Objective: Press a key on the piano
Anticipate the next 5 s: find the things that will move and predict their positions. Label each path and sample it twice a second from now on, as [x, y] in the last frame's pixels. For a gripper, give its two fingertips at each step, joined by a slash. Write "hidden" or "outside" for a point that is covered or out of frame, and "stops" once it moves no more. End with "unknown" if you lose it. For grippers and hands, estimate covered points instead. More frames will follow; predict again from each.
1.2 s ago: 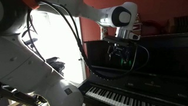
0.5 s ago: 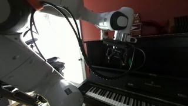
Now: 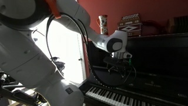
gripper: [121, 80]/[111, 75] [121, 84]/[111, 79] [121, 85]/[111, 80] [121, 93]/[113, 90] [119, 98]/[117, 98] [119, 102]/[119, 102] [120, 104]/[120, 104] [122, 104]/[122, 104] [124, 105]/[123, 105] stops

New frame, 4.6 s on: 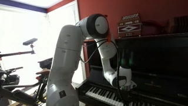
gripper: outside outside outside outside outside outside outside outside [127, 102]/[126, 101] [129, 98]/[121, 96] [130, 93]/[119, 91]

